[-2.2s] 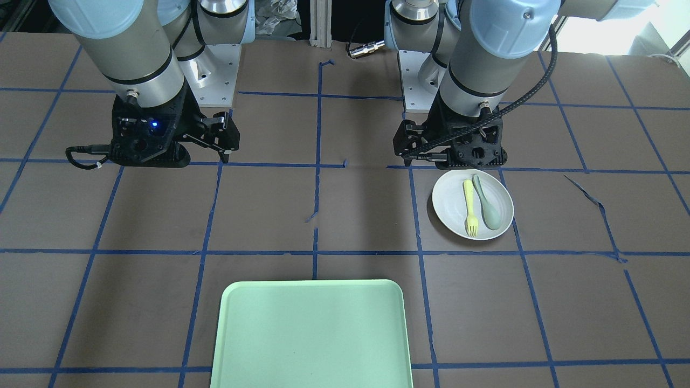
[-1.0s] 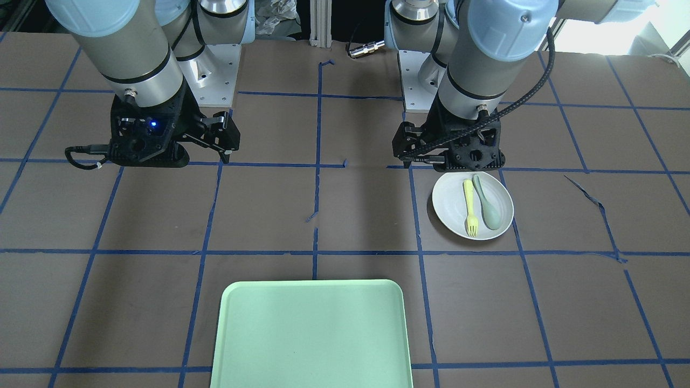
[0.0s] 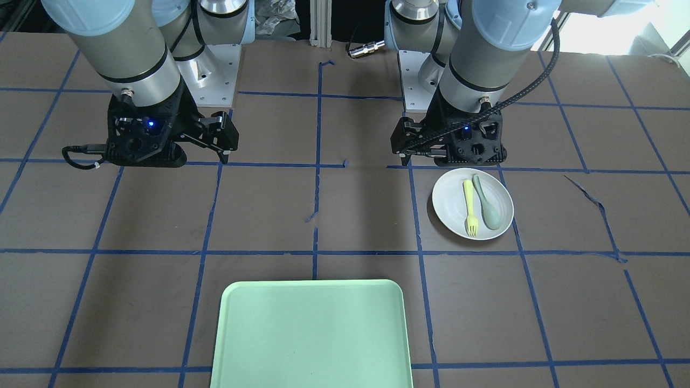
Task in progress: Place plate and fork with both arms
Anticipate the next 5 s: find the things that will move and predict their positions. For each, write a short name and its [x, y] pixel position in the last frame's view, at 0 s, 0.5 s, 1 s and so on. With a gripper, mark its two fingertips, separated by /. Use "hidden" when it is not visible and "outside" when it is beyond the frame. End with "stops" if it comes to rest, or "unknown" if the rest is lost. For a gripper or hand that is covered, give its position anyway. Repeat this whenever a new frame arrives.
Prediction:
white round plate: [472, 205] [472, 205] [472, 205] [472, 205] [472, 205] [473, 205] [477, 206] [480, 207] [467, 228] [451, 253] [393, 309]
yellow plastic fork: [470, 208] [470, 208] [470, 208] [470, 208] [470, 208] [471, 208] [475, 210] [478, 211] [464, 232] [447, 256] [389, 314]
pale green spoon: [487, 204] [487, 204] [487, 204] [487, 204] [487, 204] [488, 204] [492, 205] [495, 207] [481, 227] [462, 251] [405, 308]
robot's left gripper: [454, 161]/[405, 163] [454, 160]/[405, 163] [483, 169]/[437, 174] [531, 178]/[493, 188] [539, 185]/[508, 193] [522, 189]/[497, 193] [514, 190]/[495, 193] [510, 195]/[508, 196] [524, 203]/[523, 203] [491, 230]/[490, 230] [432, 285]/[431, 286]

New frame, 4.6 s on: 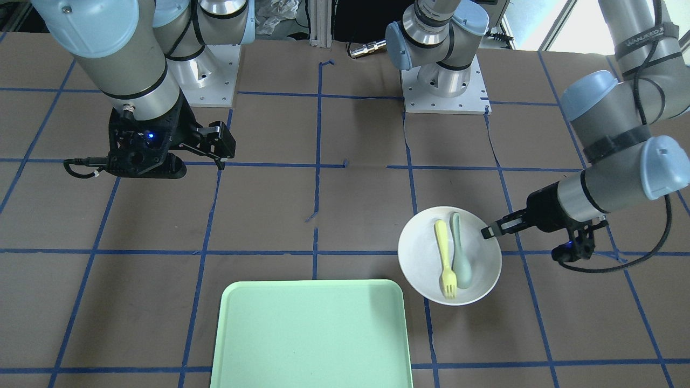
white round plate: [450, 255] [386, 316] [344, 340] [314, 343] [304, 342] stops
yellow plastic fork: [445, 259] [382, 320] [340, 346] [311, 349] [301, 348] stops
pale green spoon: [460, 253] [399, 314] [356, 340] [326, 345] [316, 345] stops
robot's left gripper: [484, 234]/[483, 235] [427, 292]/[426, 292] [378, 333]/[377, 333] [353, 330]/[351, 331] [347, 323]/[344, 324] [382, 320]/[349, 330] [485, 282]/[440, 283] [530, 249]/[484, 247] [527, 241]/[482, 239] stops
robot's right gripper: [219, 165]/[165, 164] [220, 165]/[166, 165] [221, 165]/[167, 165] [221, 166]/[167, 165] [220, 169]/[166, 169] [223, 209]/[167, 209] [239, 284]/[191, 282] [276, 323]/[241, 322] [298, 331]/[268, 331] [308, 333]/[282, 333] [313, 332]/[288, 333]

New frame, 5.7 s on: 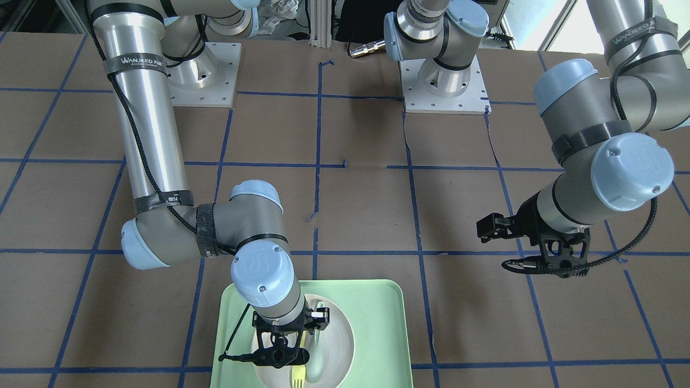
yellow plastic fork: [300, 347] [301, 348] [300, 350] [281, 350] [257, 350] [234, 350] [240, 348] [245, 346] stops
robot's left gripper: [529, 240]/[484, 238] [529, 240]/[484, 238] [529, 240]/[484, 238] [531, 242]/[486, 239] [530, 243]/[485, 240] [526, 242]/[481, 239] [527, 239]/[481, 236] [513, 226]/[465, 225] [477, 194]/[428, 197] [461, 180]/[412, 181] [476, 170]/[425, 172]
robot's right gripper: [311, 329]/[287, 330] [309, 329]/[290, 330] [305, 330]/[294, 330] [298, 330]/[286, 331] [250, 330]/[238, 330] [242, 325]/[230, 326] [252, 321]/[213, 323] [236, 282]/[185, 284] [215, 201]/[159, 202] [220, 161]/[164, 162] [225, 150]/[169, 151]

